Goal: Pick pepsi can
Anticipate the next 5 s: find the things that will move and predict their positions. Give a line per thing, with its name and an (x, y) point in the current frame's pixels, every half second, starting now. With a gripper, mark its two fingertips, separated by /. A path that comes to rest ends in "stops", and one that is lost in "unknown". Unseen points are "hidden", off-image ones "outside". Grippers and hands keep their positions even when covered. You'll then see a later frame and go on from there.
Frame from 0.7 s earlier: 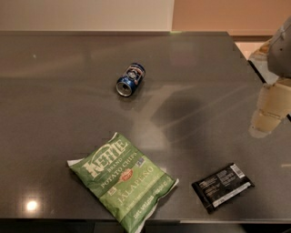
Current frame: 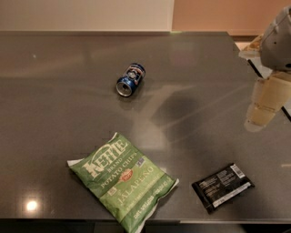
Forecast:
robot gripper: (240, 55)/(251, 130) (217, 49)/(235, 119) (194, 44)/(219, 107) (172, 40)/(204, 97) (152, 40)/(190, 91) (135, 43)/(178, 87) (126, 48)/(173, 86) (119, 54)/(169, 86) (113, 62)/(164, 87) (110, 67)/(162, 88) (114, 72)/(156, 88)

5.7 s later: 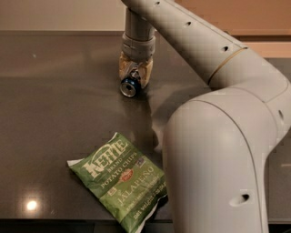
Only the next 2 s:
blue pepsi can: (133, 81) (136, 74) (140, 67) (142, 59) (141, 47)
robot gripper: (121, 79)/(143, 88) (124, 71)/(146, 81) (127, 63)/(148, 75) (128, 54)/(149, 68) (126, 41)/(149, 59)

